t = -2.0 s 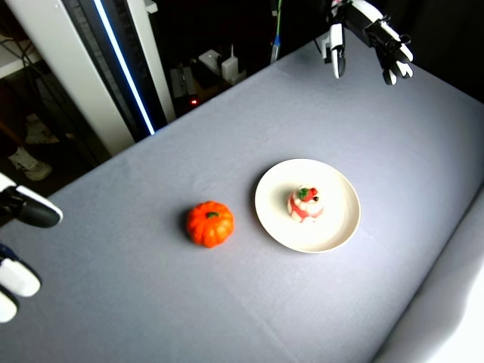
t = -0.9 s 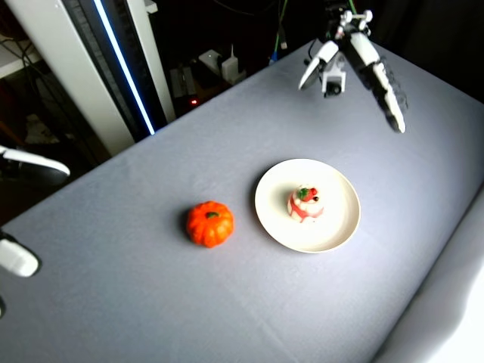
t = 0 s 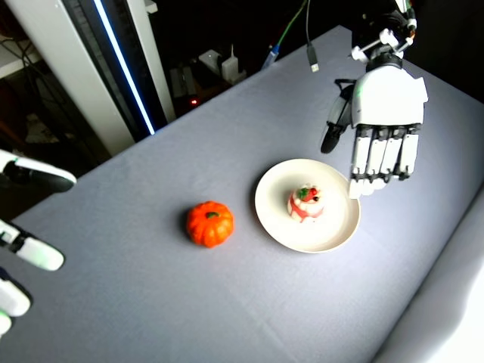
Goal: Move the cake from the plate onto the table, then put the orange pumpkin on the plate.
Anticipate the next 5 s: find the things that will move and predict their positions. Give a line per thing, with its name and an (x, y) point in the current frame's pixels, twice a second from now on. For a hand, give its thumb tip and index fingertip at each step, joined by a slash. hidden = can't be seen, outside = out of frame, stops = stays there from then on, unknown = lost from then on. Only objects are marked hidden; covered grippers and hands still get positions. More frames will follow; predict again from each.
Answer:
small strawberry cake: (306, 204) (306, 204) (306, 204) (306, 204) (309, 201) (325, 182) (358, 141) (354, 141) (351, 141) (347, 141) (347, 144)
left robot hand: (75, 182)/(62, 262) (79, 186)/(76, 261) (86, 183)/(88, 259) (89, 182)/(91, 259) (87, 182)/(90, 257) (88, 183)/(92, 256) (88, 184)/(91, 258) (87, 183)/(90, 258) (86, 182)/(89, 257) (89, 182)/(93, 255) (89, 183)/(95, 253)
right robot hand: (324, 152)/(354, 197) (317, 167)/(332, 208) (291, 185)/(303, 229) (290, 192)/(300, 232) (290, 195)/(303, 220) (301, 181)/(320, 201) (333, 147)/(360, 158) (330, 147)/(353, 158) (327, 147)/(346, 159) (323, 144)/(339, 158) (320, 142)/(355, 177)

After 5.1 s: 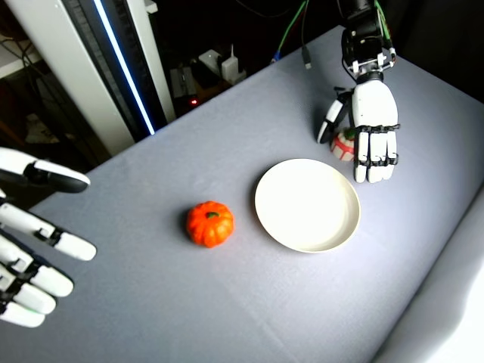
orange pumpkin: (209, 224) (209, 224) (208, 219) (207, 214) (206, 211) (206, 211) (206, 211) hidden hidden hidden hidden
left robot hand: (88, 183)/(95, 253) (92, 184)/(98, 256) (137, 196)/(158, 248) (183, 209)/(217, 239) (187, 210)/(224, 236) (188, 203)/(233, 220) (189, 197)/(242, 204) (191, 196)/(235, 202) (195, 197)/(224, 207) (206, 190)/(238, 201) (231, 179)/(265, 189)
right robot hand: (320, 142)/(359, 181) (334, 124)/(400, 154) (340, 103)/(406, 128) (345, 81)/(412, 102) (341, 79)/(410, 100) (338, 80)/(408, 102) (335, 81)/(405, 104) (334, 82)/(402, 106) (333, 84)/(399, 108) (335, 87)/(395, 111) (332, 91)/(390, 116)

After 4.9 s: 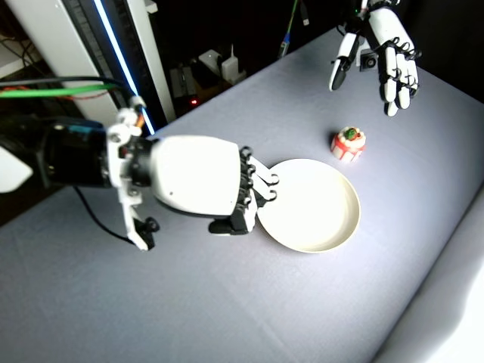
orange pumpkin: hidden (265, 193) hidden hidden (296, 172) hidden hidden hidden hidden hidden hidden
left robot hand: (224, 180)/(258, 190) (258, 177)/(291, 185) (271, 186)/(304, 194) (281, 177)/(315, 182) (289, 157)/(322, 163) (288, 165)/(321, 171) (285, 183)/(318, 190) (281, 198)/(313, 206) (282, 195)/(317, 203) stops
right robot hand: (332, 90)/(390, 116) (333, 95)/(390, 119) (325, 101)/(389, 124) (327, 103)/(388, 126) (335, 97)/(399, 117) (336, 98)/(399, 116) (333, 98)/(399, 118) (330, 98)/(396, 119) (329, 101)/(392, 121) stops

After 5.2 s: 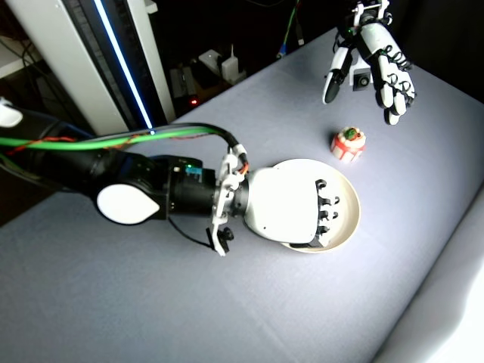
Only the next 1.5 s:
left robot hand: (281, 195)/(315, 203) (286, 178)/(348, 181) (273, 165)/(355, 163) (236, 173)/(326, 183)

